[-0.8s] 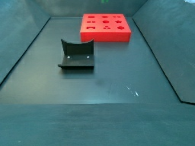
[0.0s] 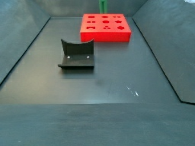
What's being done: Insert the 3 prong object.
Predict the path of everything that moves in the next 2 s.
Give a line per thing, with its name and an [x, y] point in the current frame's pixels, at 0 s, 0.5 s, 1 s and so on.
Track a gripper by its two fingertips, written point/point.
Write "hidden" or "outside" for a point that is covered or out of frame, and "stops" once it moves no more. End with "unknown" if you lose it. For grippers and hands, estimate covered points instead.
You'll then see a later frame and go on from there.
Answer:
green three-prong peg: [103, 6] [105, 11] [106, 12] [107, 13] [107, 15]
robot gripper: outside outside outside [101, 2]/[112, 2] [102, 11]/[112, 12]

